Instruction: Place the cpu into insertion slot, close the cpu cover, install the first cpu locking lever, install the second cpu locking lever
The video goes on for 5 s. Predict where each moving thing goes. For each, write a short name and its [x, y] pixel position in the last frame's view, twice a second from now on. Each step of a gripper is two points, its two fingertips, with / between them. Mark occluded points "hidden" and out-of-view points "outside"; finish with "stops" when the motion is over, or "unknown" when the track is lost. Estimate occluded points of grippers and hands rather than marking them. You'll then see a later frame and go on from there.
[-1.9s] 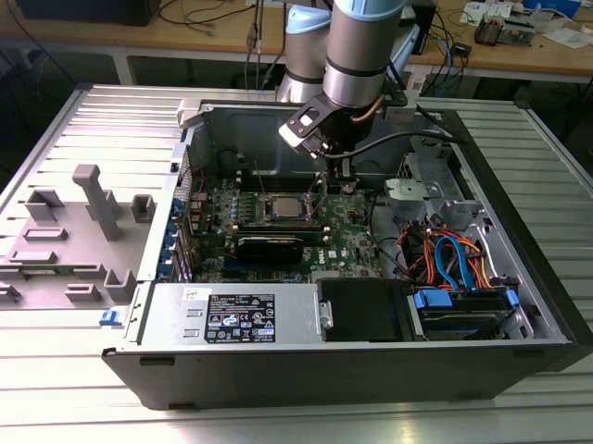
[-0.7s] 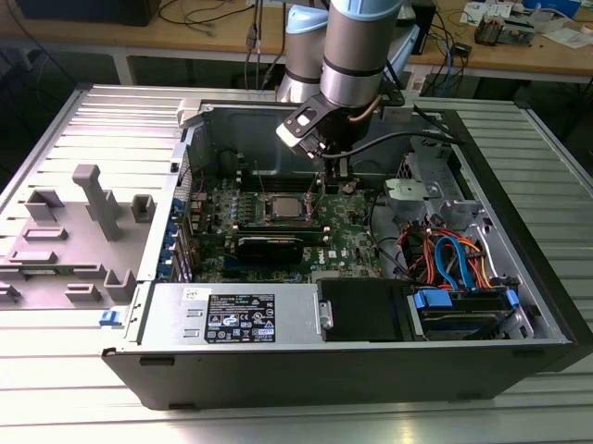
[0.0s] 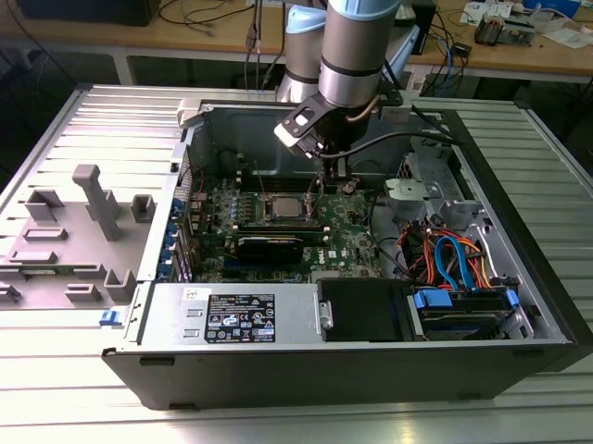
metal CPU cover: [314, 193] [314, 193] [313, 193] [312, 193] [312, 192] [311, 192] [311, 192] [310, 192] [309, 192] [308, 192] [290, 202]

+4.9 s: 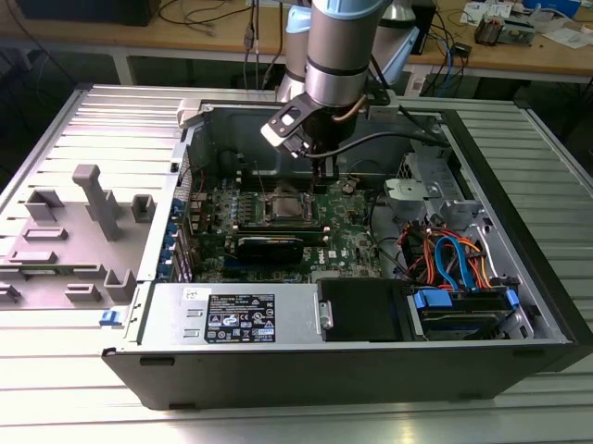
CPU locking lever: [310, 201] [309, 201] [309, 201] [308, 201] [306, 201] [305, 201] [304, 201] [302, 201] stops
gripper: [318, 191]/[318, 191] [317, 191]/[317, 191] [316, 191]/[316, 191] [315, 191]/[315, 191] [314, 192]/[314, 191] [312, 192]/[312, 191] [308, 193]/[308, 193] [299, 195]/[299, 195] stops

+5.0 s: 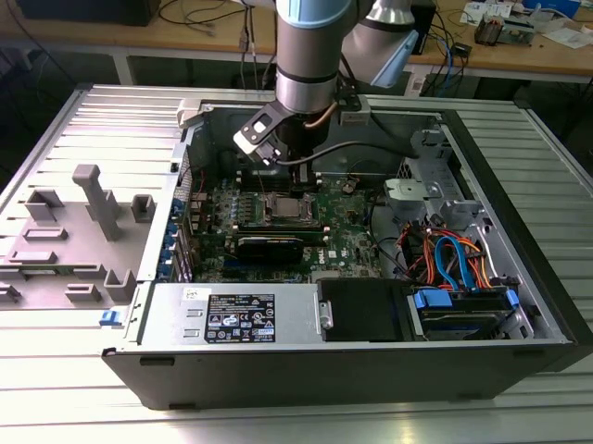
CPU locking lever: [298, 203] [297, 204] [295, 205] [294, 206] [293, 207] [292, 208] [291, 209] [289, 212] stops
gripper: [296, 196]/[296, 196] [293, 197]/[293, 197] [292, 198]/[292, 198] [292, 198]/[292, 198] [292, 198]/[292, 198] [286, 199]/[286, 199] [282, 200]/[282, 200] [278, 201]/[278, 201] [277, 204]/[277, 204] stops

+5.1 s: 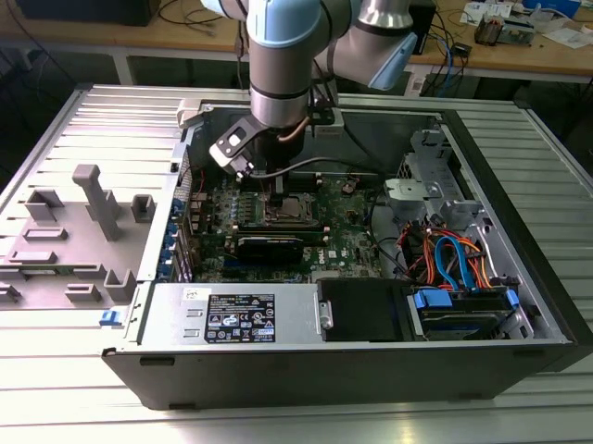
gripper: [276, 204]/[276, 204] [280, 202]/[280, 202] [289, 202]/[289, 202] stops

